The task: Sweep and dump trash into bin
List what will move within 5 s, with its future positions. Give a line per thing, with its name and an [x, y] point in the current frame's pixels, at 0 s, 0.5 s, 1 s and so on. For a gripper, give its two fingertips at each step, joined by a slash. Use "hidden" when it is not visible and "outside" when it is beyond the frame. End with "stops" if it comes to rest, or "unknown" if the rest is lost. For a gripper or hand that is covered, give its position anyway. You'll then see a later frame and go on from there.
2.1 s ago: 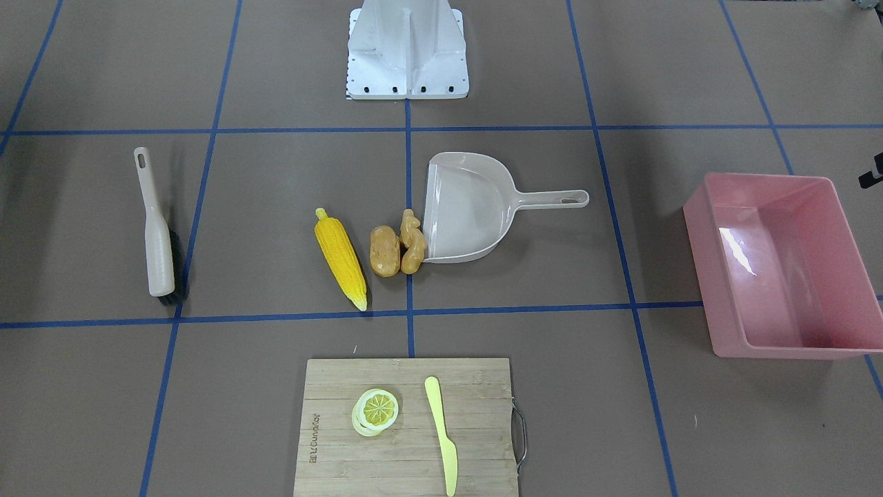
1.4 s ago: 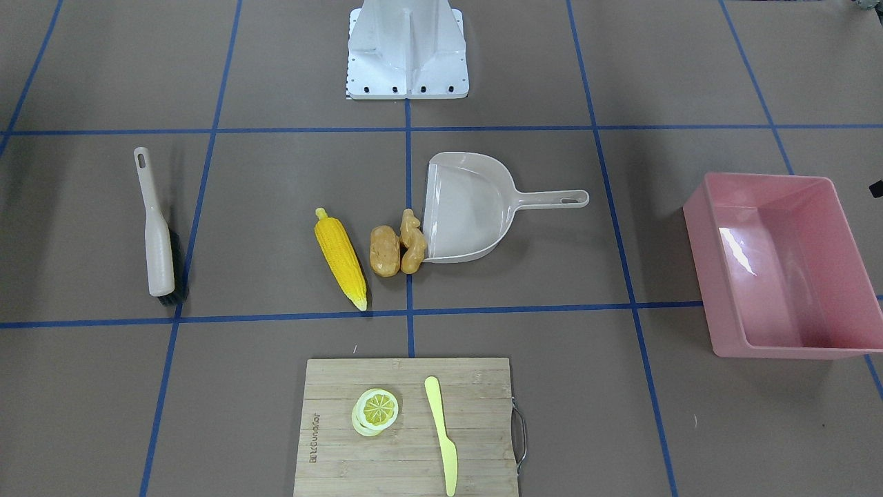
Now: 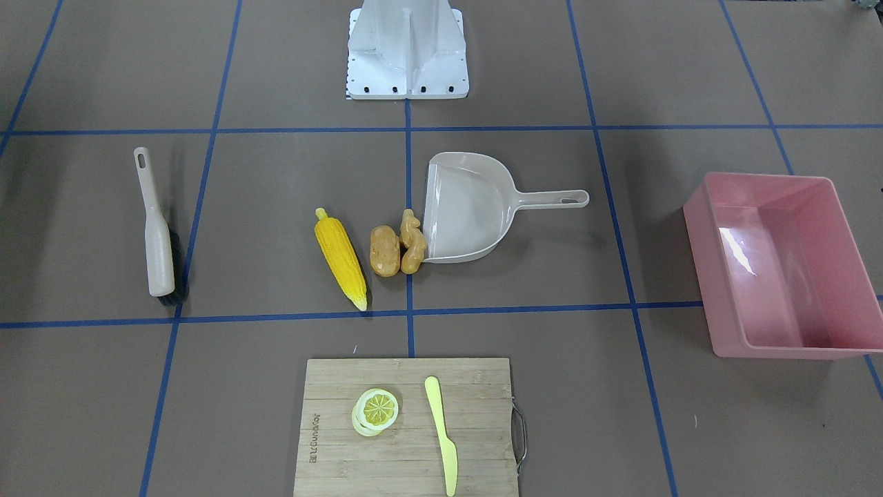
white hand brush: [159, 237] [159, 237] [159, 237] [159, 237] [159, 237] [159, 237] [160, 237] [164, 237] [160, 237] [144, 238] [186, 241]
robot's left gripper: outside/[879, 194] outside/[851, 212] [759, 254]/[708, 226] [643, 246]/[602, 207] [587, 219]/[554, 178] [577, 213]/[562, 171] [585, 212]/[576, 172] [555, 213]/[549, 173] [543, 230]/[538, 190] stops
robot's right gripper: outside outside outside [35, 187]/outside [140, 175]/[88, 193] [165, 164]/[118, 182] [172, 172]/[125, 189] [179, 185]/[147, 196] [169, 190]/[156, 194] [147, 187]/[132, 190] [180, 177]/[165, 179]

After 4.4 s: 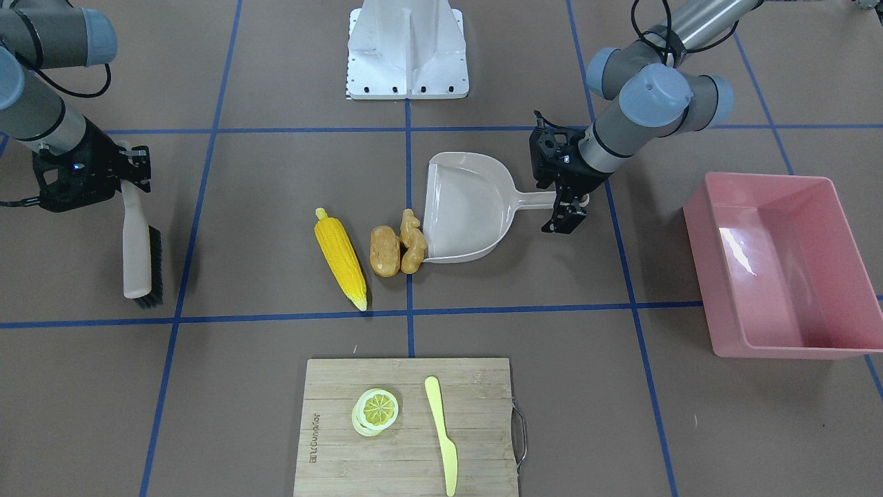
white hand brush: [138, 237] [180, 241] [222, 244] [261, 247] [285, 250] [314, 246] [350, 234] [370, 223] [385, 215] [403, 208] [421, 202]
yellow corn cob: [341, 258] [341, 258] [341, 258] [341, 258] [341, 258] [351, 255] [375, 247] [393, 242] [411, 238] [430, 234] [449, 230]
brown potato: [385, 251] [385, 251] [385, 251] [385, 251] [385, 251] [391, 250] [406, 246] [421, 242] [438, 240] [457, 241] [475, 241]
tan ginger root: [413, 242] [413, 242] [413, 242] [413, 242] [413, 242] [418, 240] [429, 235] [446, 230] [460, 224] [471, 216] [482, 209]
robot's right gripper: [150, 189]/[135, 193] [169, 178]/[154, 181] [243, 170]/[228, 171] [266, 196]/[251, 197] [284, 202]/[269, 203] [312, 197]/[298, 198] [346, 180]/[333, 182] [361, 170]/[347, 173] [378, 166]/[365, 168] [398, 162]/[385, 165] [422, 156]/[409, 159]

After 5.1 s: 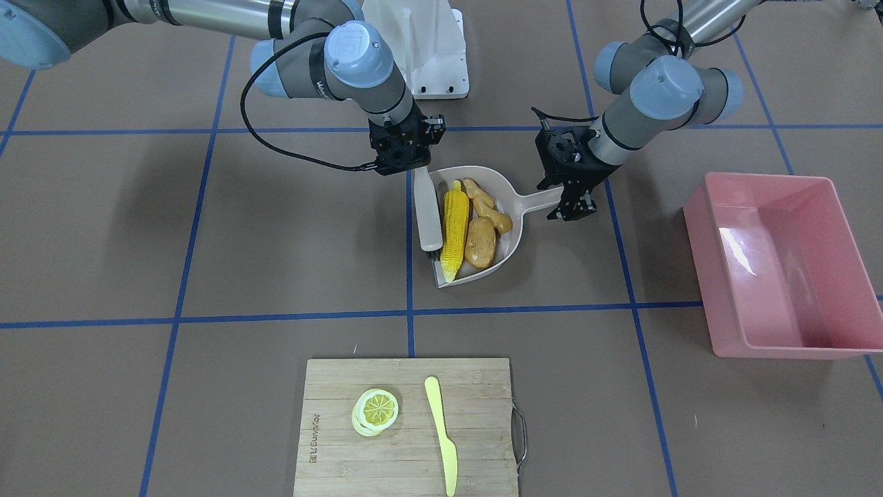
white hand brush: [426, 200] [433, 196] [422, 193] [378, 200] [307, 222] [236, 244] [146, 242] [82, 238] [62, 240] [58, 248] [68, 248]
white dustpan: [480, 222] [482, 223] [484, 224] [482, 222] [477, 219] [471, 216] [513, 228] [602, 236] [736, 227] [832, 201] [846, 196]
yellow corn cob: [454, 229] [457, 229] [455, 231] [449, 231] [445, 227] [441, 224] [485, 236] [583, 244] [730, 236] [832, 213] [842, 215]
brown potato: [480, 242] [484, 243] [485, 244] [483, 243] [480, 241] [476, 239] [524, 250] [626, 254] [774, 240] [869, 208] [874, 204]
tan ginger root: [486, 207] [487, 207] [486, 208] [484, 208] [481, 205] [478, 202] [515, 209] [601, 212] [735, 201] [832, 179] [839, 176]
robot's left gripper: [547, 219]/[537, 191] [547, 218]/[538, 193] [545, 214]/[539, 199] [544, 212]/[539, 198] [542, 211]/[537, 196] [537, 208]/[531, 193] [551, 208]/[544, 192] [669, 207]/[656, 191] [801, 179]/[783, 166] [862, 139]/[844, 128] outside/[865, 112]
robot's right gripper: [428, 154]/[416, 157] [442, 146]/[429, 150] [433, 137]/[420, 141] [401, 138]/[388, 141] [354, 153]/[340, 156] [260, 180]/[245, 183] [146, 193]/[130, 196] [104, 179]/[88, 179] [89, 188]/[73, 189] [85, 200]/[70, 201] [91, 210]/[77, 210]

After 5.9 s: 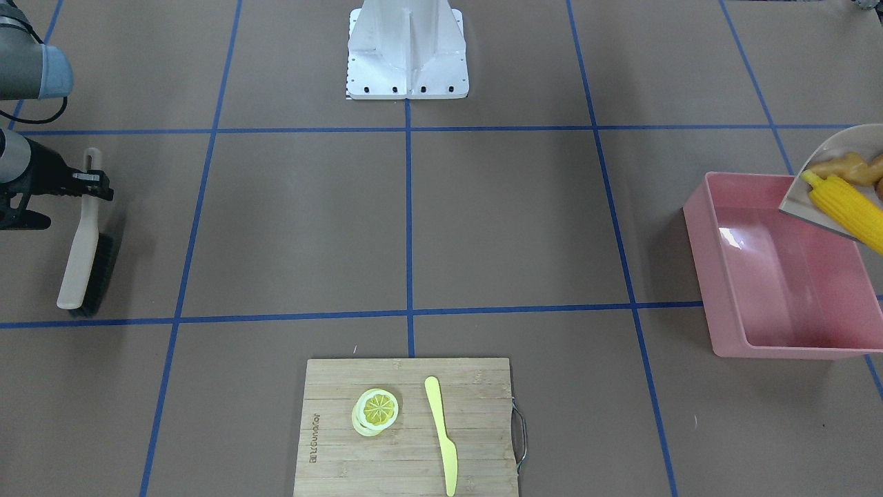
white dustpan: [869, 188] [852, 197] [835, 202] [819, 193] [730, 200] [585, 218] [538, 223] [508, 224] [477, 226] stops
yellow corn cob: [858, 218] [793, 251] [746, 275] stops
brown potato: [882, 197] [836, 263] [798, 311] [784, 319] stops
tan ginger root: [853, 170] [790, 213] [743, 242] [734, 235] stops
robot's left gripper: outside outside/[880, 120] outside outside [830, 157]/[813, 142] [666, 209]/[659, 193] [567, 204]/[565, 189] [545, 219]/[542, 203] [539, 224]/[535, 198] [564, 236]/[554, 192] [705, 250]/[672, 208]
robot's right gripper: [113, 197]/[99, 197] [121, 192]/[104, 193] [128, 192]/[91, 193] [120, 201]/[72, 203] [21, 225]/outside outside outside outside outside stops

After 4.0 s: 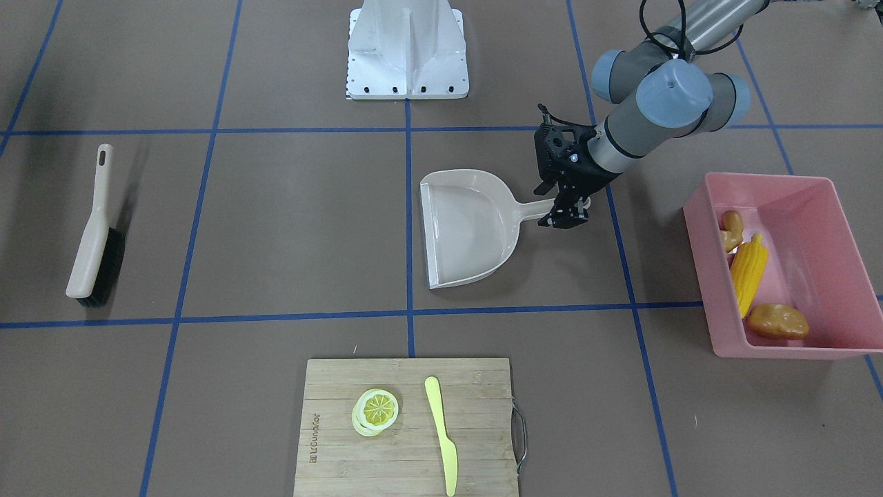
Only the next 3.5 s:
robot's left gripper: [539, 224]/[535, 198] [564, 236]/[554, 192] [705, 250]/[672, 208] outside/[839, 173] outside outside stops

